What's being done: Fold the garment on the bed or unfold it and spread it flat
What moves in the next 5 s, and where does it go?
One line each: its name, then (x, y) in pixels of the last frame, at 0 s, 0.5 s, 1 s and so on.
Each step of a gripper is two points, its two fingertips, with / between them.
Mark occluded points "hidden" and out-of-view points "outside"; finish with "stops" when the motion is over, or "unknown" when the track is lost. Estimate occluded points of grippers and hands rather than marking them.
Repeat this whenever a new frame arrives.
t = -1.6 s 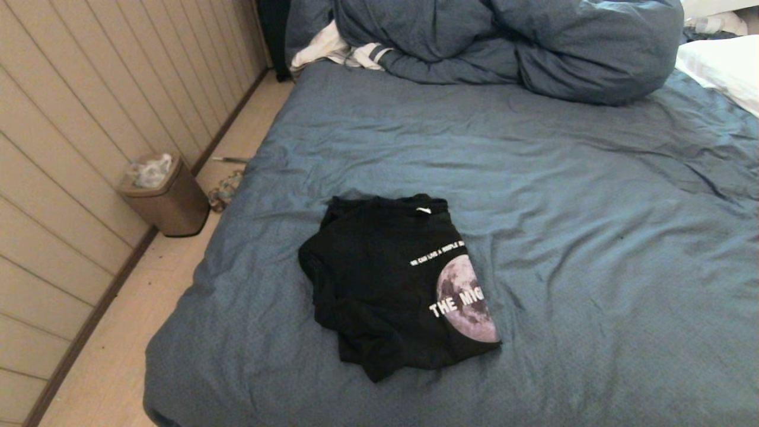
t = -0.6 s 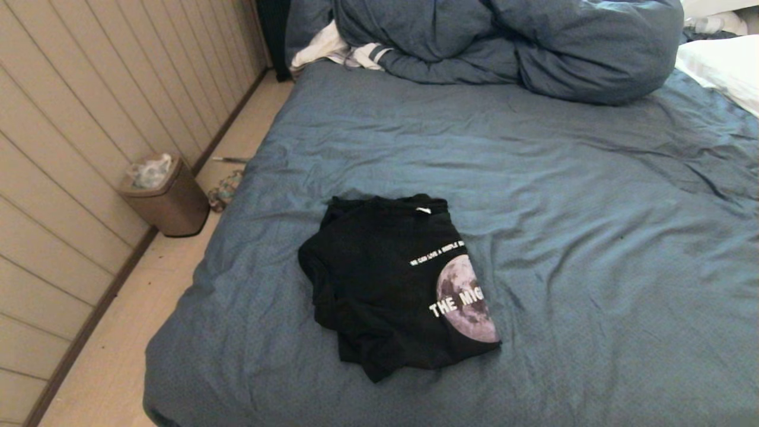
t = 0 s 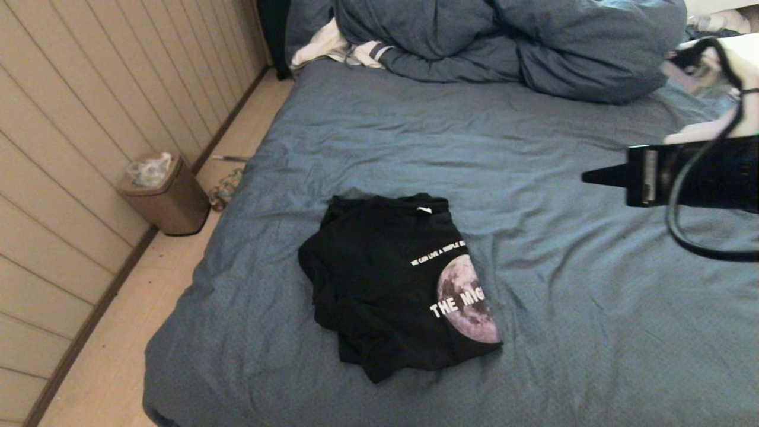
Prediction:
black printed T-shirt: (400, 285) (400, 285) (400, 285) (400, 285) (400, 285) (401, 282) (404, 279) (414, 270) (444, 269) (461, 272) (479, 275)
robot's right gripper: (577, 175)/(579, 175) (411, 218)/(413, 218) (331, 262)/(335, 260) (311, 299)/(342, 273) (320, 312)/(350, 284) (332, 286)/(335, 284) (364, 224)/(367, 222) (479, 189)/(482, 188) (586, 203)/(590, 202) (647, 241)/(651, 241) (660, 275)/(679, 277)

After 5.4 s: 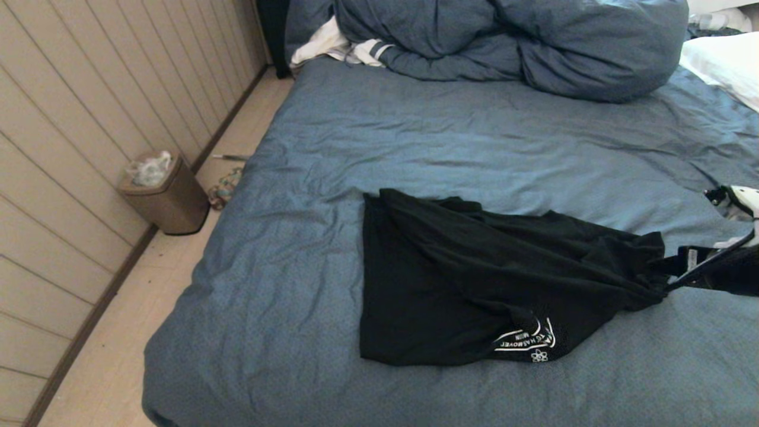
black printed T-shirt: (493, 278) (493, 278) (493, 278) (493, 278) (493, 278) (493, 278) (494, 278) (494, 279) (498, 284) (518, 302) (522, 310)
robot's right gripper: (645, 265)/(691, 270) (562, 186)/(611, 188) (436, 150)/(481, 147) (370, 192)/(413, 181) (376, 204)/(408, 193) (393, 196)/(395, 195) (408, 184)/(409, 183) (499, 211)/(501, 210) (620, 326)/(621, 324) (660, 412)/(662, 410) outside

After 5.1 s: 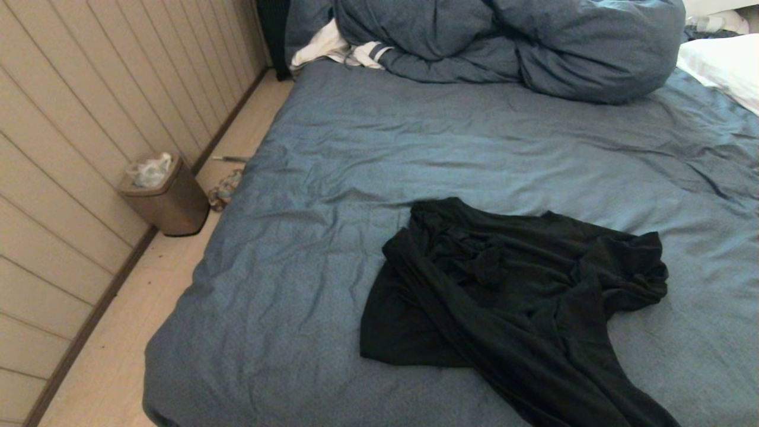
robot's left gripper: outside outside outside outside outside (23, 366)/(24, 366) (249, 238)/(249, 238) (405, 227)/(406, 227) (416, 244)/(437, 242) (405, 236)/(447, 229) (397, 242)/(445, 235)
robot's right gripper: outside outside outside outside (615, 344)/(638, 334) (570, 229)/(572, 229) (538, 202)/(539, 203) (528, 223)/(529, 223) (522, 236)/(523, 236) stops

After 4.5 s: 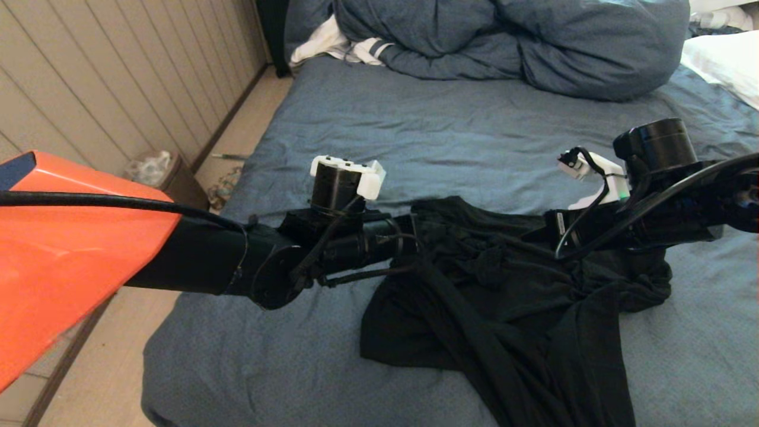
robot's left gripper: (404, 235)/(445, 229) (397, 242)/(445, 235) (414, 248)/(435, 246) (426, 250)/(427, 250) (418, 257)/(419, 257) outside outside outside (408, 404)/(409, 405) outside outside

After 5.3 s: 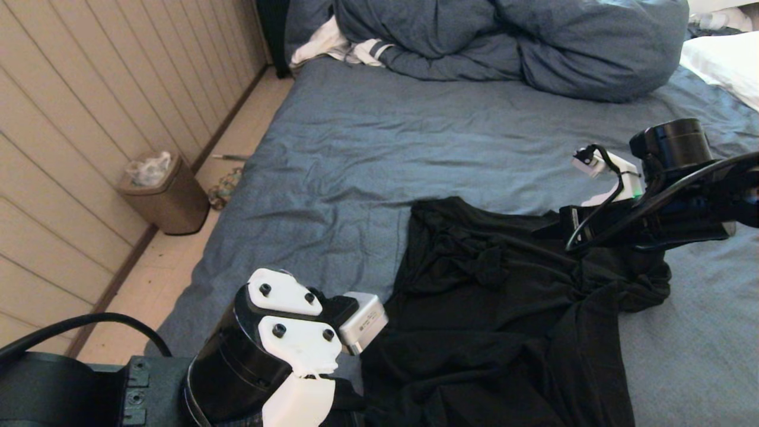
black printed T-shirt: (511, 326) (511, 326) (511, 326) (511, 326) (511, 326) (511, 326) (511, 326) (511, 326) (498, 323) (482, 319) (464, 313)
robot's left gripper: (387, 423)/outside (356, 378)/(425, 407) (288, 425)/outside (324, 338)/(378, 365) (397, 250)/(398, 251) (402, 231)/(415, 232) (402, 240)/(440, 244) (395, 251)/(435, 255) (419, 248)/(420, 248) (388, 224)/(388, 224) (333, 193)/(334, 193)

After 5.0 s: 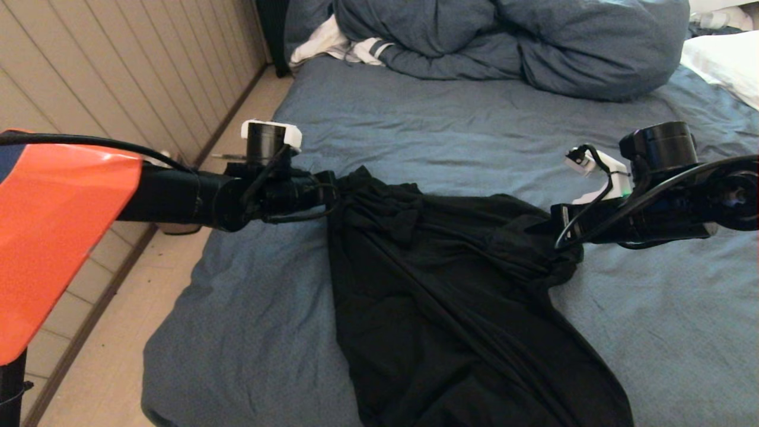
black printed T-shirt: (464, 313) (443, 306) (437, 304) (436, 303) (435, 302) (435, 302) (436, 300) (438, 295) (440, 292) (436, 293) (435, 297)
robot's left gripper: (333, 193)/(334, 193) (301, 181)/(302, 181) (297, 182)/(298, 182) (299, 187)/(300, 187) (300, 187)/(301, 187) (301, 190)/(302, 190) (304, 192)/(305, 192) (303, 184)/(304, 184) (298, 171)/(299, 171) (296, 171)/(297, 170) (295, 177)/(298, 176)
robot's right gripper: (524, 231)/(526, 231) (525, 231)/(526, 231) (522, 222)/(523, 222) (506, 202)/(532, 203) (493, 211)/(529, 212) (496, 217)/(518, 217) (515, 198)/(516, 198) (539, 161)/(540, 161) (527, 146)/(528, 146) (515, 147)/(517, 147) (510, 156)/(512, 156)

